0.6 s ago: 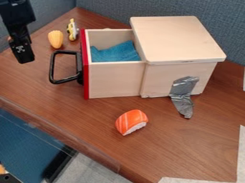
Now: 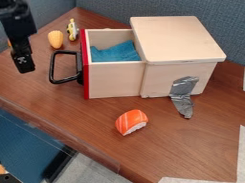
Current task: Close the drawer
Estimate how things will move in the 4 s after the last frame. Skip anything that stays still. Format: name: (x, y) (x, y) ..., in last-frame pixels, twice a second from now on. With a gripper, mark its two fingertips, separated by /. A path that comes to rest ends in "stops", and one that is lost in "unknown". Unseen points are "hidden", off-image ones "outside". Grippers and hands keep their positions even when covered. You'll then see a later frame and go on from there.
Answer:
wooden drawer with red front and black handle: (108, 63) (110, 63) (113, 63) (125, 63) (145, 62) (157, 61) (161, 61) stops
black robot gripper: (27, 71)/(28, 67) (36, 78)/(37, 74) (46, 85)/(46, 81) (62, 89)/(62, 84) (84, 86)/(83, 81) (97, 82)/(96, 77) (91, 75)/(90, 71) (64, 61)/(64, 57) (44, 58)/(45, 55)

